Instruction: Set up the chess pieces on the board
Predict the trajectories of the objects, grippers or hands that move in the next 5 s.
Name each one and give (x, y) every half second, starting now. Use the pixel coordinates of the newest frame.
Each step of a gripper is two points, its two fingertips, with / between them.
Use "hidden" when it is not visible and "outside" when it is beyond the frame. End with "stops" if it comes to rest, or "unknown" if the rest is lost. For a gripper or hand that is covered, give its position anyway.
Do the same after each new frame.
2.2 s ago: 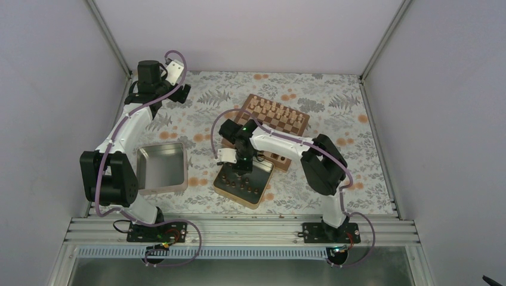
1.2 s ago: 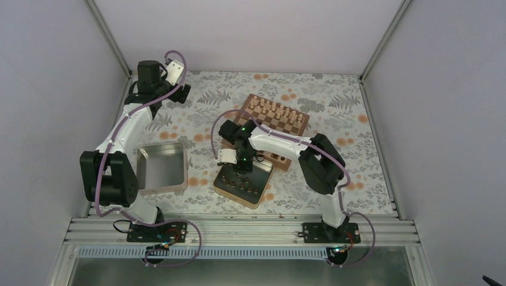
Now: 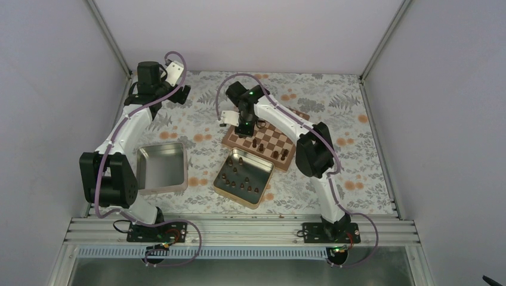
robot's right gripper: (241, 136)/(242, 133) (241, 139)/(241, 136) (243, 139)/(243, 136) (242, 139)/(242, 137) (241, 139)/(242, 137) (241, 139)/(241, 137) (240, 140)/(241, 135) (238, 135)/(239, 128) (233, 161)/(233, 154) (231, 165)/(231, 158) (229, 165)/(230, 158)

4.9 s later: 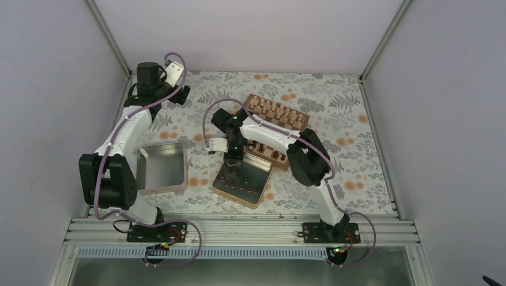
dark chess piece: (240, 161) (238, 161) (237, 161) (237, 161) (237, 161) (237, 161) hidden (269, 143) (268, 147) stops
robot's right gripper: (230, 165)/(230, 159) (230, 164)/(231, 157) (234, 161)/(235, 153) (236, 163)/(237, 154) (237, 163)/(237, 157) (237, 161)/(237, 159) (247, 138)/(248, 136) (269, 138)/(270, 137) (269, 146)/(270, 144) stops

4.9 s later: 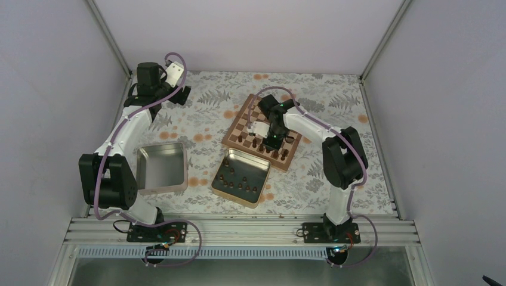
robot's right gripper: (269, 149)/(269, 147) (269, 150)/(269, 148) (268, 151)/(271, 145) (244, 139)/(247, 132) (230, 155)/(233, 149) (227, 161)/(229, 155) (228, 165)/(231, 160) (227, 166)/(229, 160) (226, 164)/(228, 159) stops

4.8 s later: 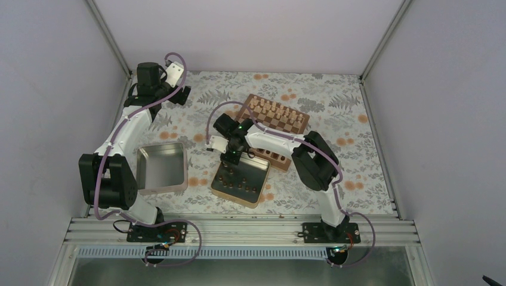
dark chess piece: (226, 164) (226, 164) hidden hidden hidden (247, 141) stops
robot's right gripper: (225, 163)/(226, 160) (226, 162)/(227, 161) (227, 155)/(227, 154) (235, 141)/(236, 139) (245, 131)/(246, 130) (248, 139)/(249, 137) (247, 141)/(248, 140) (247, 141)/(248, 140) (247, 141)/(248, 140) (247, 142)/(248, 139) (245, 135)/(247, 129)

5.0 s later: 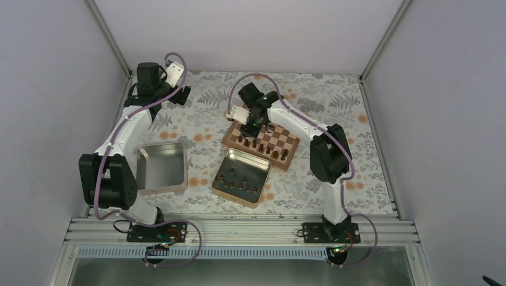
dark chess pawn: (232, 171) (232, 171) (232, 171) (232, 171) hidden hidden hidden hidden (237, 130) stops
robot's right gripper: (245, 135)/(247, 129) (237, 166)/(238, 159) (234, 174)/(234, 166) (232, 174)/(233, 166) (231, 173)/(232, 169) (232, 165)/(232, 164) (236, 125)/(236, 123) (238, 130)/(238, 129) stops

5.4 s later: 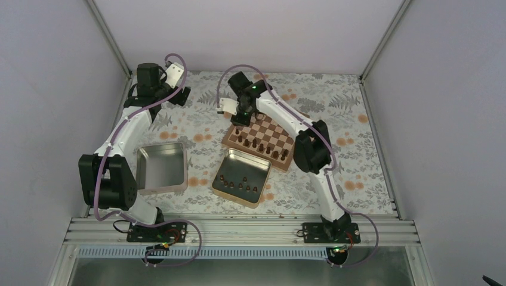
robot's right gripper: (235, 125)/(237, 119) (241, 148)/(242, 140) (229, 171)/(230, 163) (224, 176)/(225, 169) (222, 178)/(223, 172) (220, 178)/(222, 172) (222, 179)/(223, 173) (222, 177)/(222, 174) (223, 176)/(224, 174) (228, 169)/(229, 167) (234, 165)/(235, 163)

